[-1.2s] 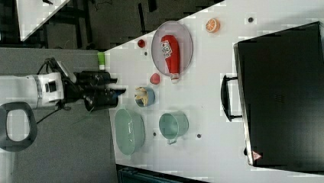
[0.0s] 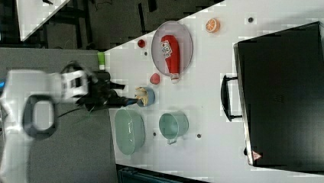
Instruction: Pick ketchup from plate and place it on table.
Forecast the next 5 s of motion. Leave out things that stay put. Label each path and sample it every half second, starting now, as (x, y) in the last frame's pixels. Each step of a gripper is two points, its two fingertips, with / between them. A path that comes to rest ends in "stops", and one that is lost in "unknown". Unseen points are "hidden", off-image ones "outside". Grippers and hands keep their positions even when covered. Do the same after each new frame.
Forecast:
red ketchup bottle: (171, 56) (171, 56) (171, 56) (171, 56) (171, 56) (171, 56) (167, 57) (160, 57) (159, 66) (161, 79) (164, 92)
black robot gripper: (125, 86)/(138, 101) (142, 81)/(152, 87) (157, 74)/(164, 76) (168, 66)/(176, 69) (171, 62)/(178, 64) (171, 58)/(178, 59) (168, 57)/(174, 58) (161, 58)/(166, 60) (159, 67)/(165, 69) (161, 81)/(167, 83) (164, 95)/(170, 97)

